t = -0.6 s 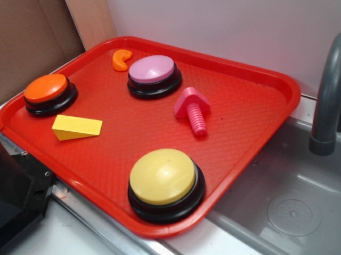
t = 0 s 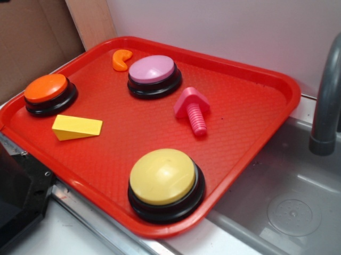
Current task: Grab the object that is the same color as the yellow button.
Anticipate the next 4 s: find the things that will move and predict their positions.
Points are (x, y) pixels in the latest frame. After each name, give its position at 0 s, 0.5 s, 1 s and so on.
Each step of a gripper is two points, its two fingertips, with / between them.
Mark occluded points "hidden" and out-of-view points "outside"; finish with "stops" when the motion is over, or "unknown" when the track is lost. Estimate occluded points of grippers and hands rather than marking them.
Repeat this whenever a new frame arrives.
yellow wedge block: (76, 127) (76, 127) (76, 127) (76, 127) (76, 127) (76, 127) (73, 125) (68, 114) (67, 88)
robot's right gripper: outside/(15, 8) (22, 26)/(30, 43) (62, 57)/(61, 81) (77, 86)/(76, 113) (85, 108)/(83, 135) (88, 126)/(85, 153) (85, 129)/(81, 149) (78, 123)/(76, 142) (76, 76)/(83, 90)

